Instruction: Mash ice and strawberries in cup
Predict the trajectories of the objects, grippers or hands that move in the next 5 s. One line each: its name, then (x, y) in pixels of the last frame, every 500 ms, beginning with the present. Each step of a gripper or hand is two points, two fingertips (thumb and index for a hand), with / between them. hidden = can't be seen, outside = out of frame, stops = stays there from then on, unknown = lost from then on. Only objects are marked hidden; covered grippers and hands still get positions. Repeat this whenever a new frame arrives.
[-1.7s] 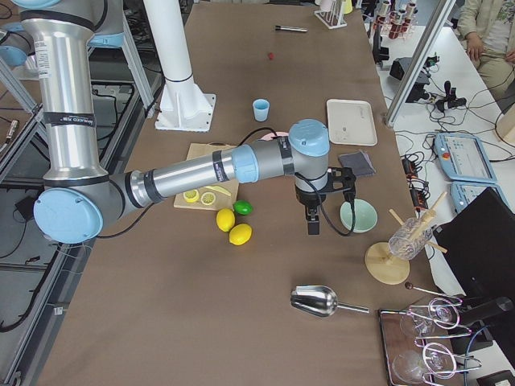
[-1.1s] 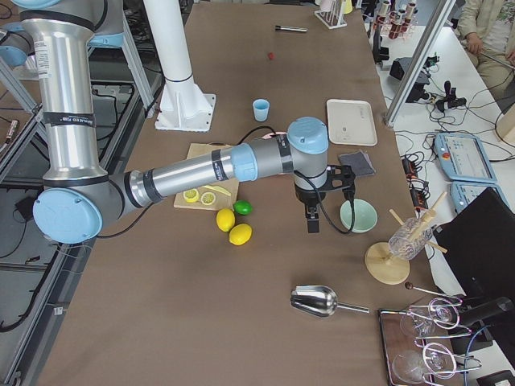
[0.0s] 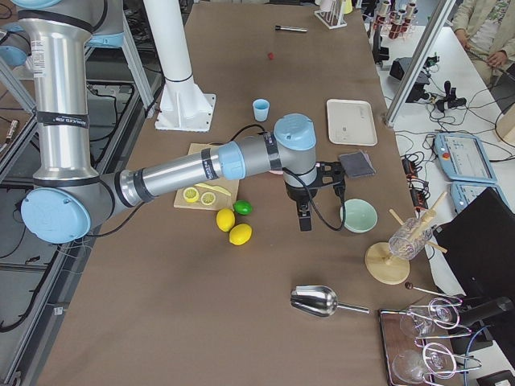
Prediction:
hand on the left: (468, 43)/(466, 51) (465, 39)/(462, 45) (462, 35)/(459, 41) stops
robot's right gripper: (304, 203)/(307, 229) (303, 198)/(307, 224) (300, 192)/(304, 218) (310, 167)/(312, 190) (309, 140)/(308, 160) (294, 131)/(292, 148) (283, 131)/(281, 145) (280, 138)/(277, 150) (279, 147)/(276, 158) (279, 151)/(277, 160) (277, 152)/(275, 161)

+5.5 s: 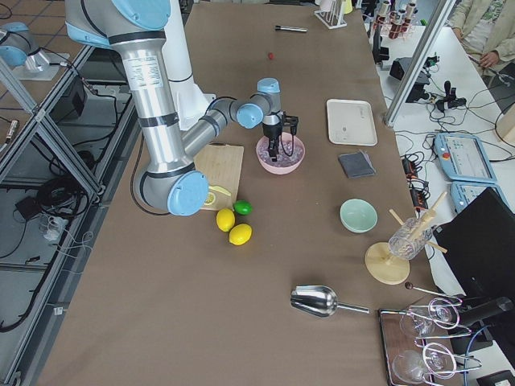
clear ice cube: (275, 160) (278, 157) (281, 154) (285, 148) (291, 140) (293, 127) (296, 114) (290, 104) (280, 95) (275, 92) (274, 95)
robot's right gripper: (276, 154)/(275, 161) (277, 156)/(276, 159) (281, 152)/(281, 156) (287, 144)/(286, 148) (291, 137)/(291, 141) (295, 126)/(294, 131) (298, 111)/(297, 116) (294, 97)/(294, 101) (282, 88)/(283, 92) (272, 86)/(273, 91) (274, 91)/(275, 95)

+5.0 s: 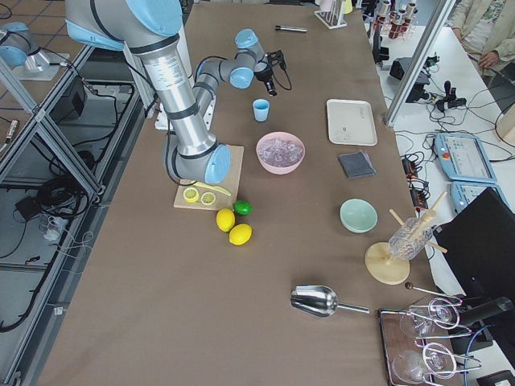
clear ice cube: (274, 95) (273, 98) (270, 101) (266, 102) hidden hidden hidden hidden hidden hidden hidden
hand on the left: (462, 35)/(459, 41) (462, 35)/(459, 41) (462, 35)/(459, 41) (462, 35)/(459, 41) (462, 35)/(459, 41) (462, 35)/(459, 41) (462, 35)/(459, 41) (462, 36)/(460, 42) (466, 39)/(463, 46) (469, 43)/(466, 51) (471, 45)/(467, 53)
hand on the right: (480, 59)/(480, 65) (480, 59)/(480, 65) (480, 59)/(480, 65) (480, 59)/(480, 65) (480, 59)/(480, 65) (480, 59)/(480, 65) (480, 59)/(480, 65) (481, 59)/(480, 65) (486, 59)/(485, 66) (491, 59)/(490, 66) (494, 60)/(493, 67)
robot's right gripper: (274, 91)/(275, 95) (273, 94)/(274, 98) (268, 98)/(269, 101) (264, 98)/(265, 102) (263, 98)/(265, 104) (267, 89)/(272, 103) (278, 91)/(282, 105) (287, 98)/(291, 113) (290, 115)/(293, 130) (289, 131)/(291, 145) (281, 143)/(282, 156)

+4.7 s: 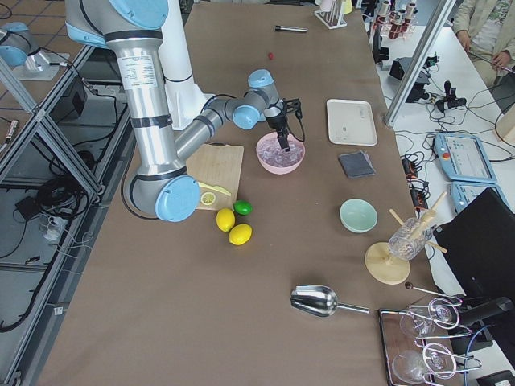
clear ice cube: (270, 159) (270, 159) (270, 159) (270, 159) (269, 159) (268, 159) (273, 152) (282, 140) (290, 128) (294, 112) (290, 96)
hand on the left: (470, 44)/(467, 52) (471, 45)/(468, 53) (472, 47)/(469, 55) (479, 51)/(475, 59) (483, 55)/(479, 63) stops
hand on the right: (493, 60)/(492, 66) (494, 60)/(494, 67) (496, 60)/(497, 68) (501, 60)/(504, 68) (505, 60)/(509, 68) stops
robot's right gripper: (287, 136)/(288, 150) (277, 146)/(278, 158) (270, 147)/(271, 159) (269, 148)/(270, 159) (269, 150)/(270, 160) (268, 155)/(268, 160) (269, 154)/(269, 158) (279, 148)/(279, 152) (289, 133)/(290, 137) (298, 106)/(299, 110) (288, 90)/(290, 94)

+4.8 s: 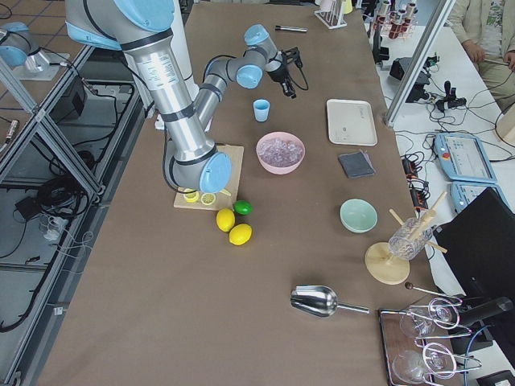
clear ice cube: (294, 96) (283, 95) (275, 95) (271, 98) (267, 101) hidden hidden hidden hidden hidden hidden
robot's right gripper: (293, 94)/(294, 98) (280, 88)/(281, 92) (275, 93)/(276, 97) (271, 96)/(272, 99) (266, 97)/(268, 101) (264, 93)/(268, 102) (267, 85)/(273, 98) (280, 88)/(286, 101) (285, 98)/(290, 112) (287, 118)/(291, 132) (286, 138)/(288, 151)

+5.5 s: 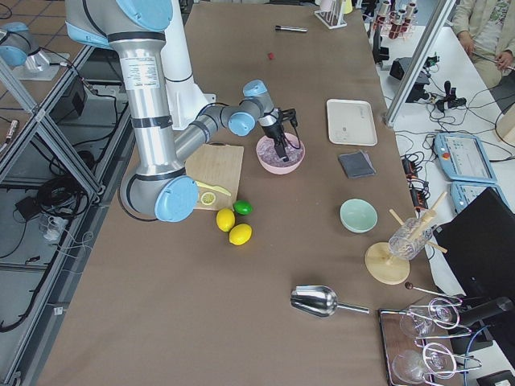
hand on the left: (474, 48)/(471, 55) (474, 48)/(471, 55) (474, 48)/(471, 55) (477, 48)/(473, 55) (478, 48)/(474, 55) (479, 47)/(475, 54) (480, 46)/(475, 53) (482, 47)/(477, 54) (485, 50)/(480, 57) (483, 54)/(479, 62) (481, 58)/(477, 66)
hand on the right: (496, 60)/(497, 67) (496, 59)/(497, 66) (496, 59)/(497, 66) (501, 58)/(501, 65) (503, 57)/(504, 64) (503, 55)/(505, 62) (503, 54)/(506, 60) (504, 54)/(508, 59) (508, 54)/(511, 61) (507, 58)/(510, 65) (505, 63)/(508, 70)
robot's right gripper: (285, 148)/(287, 161) (282, 153)/(283, 166) (281, 154)/(282, 165) (284, 155)/(284, 156) (286, 151)/(286, 151) (288, 145)/(288, 152) (289, 141)/(287, 154) (288, 146)/(285, 159) (287, 153)/(286, 157) stops

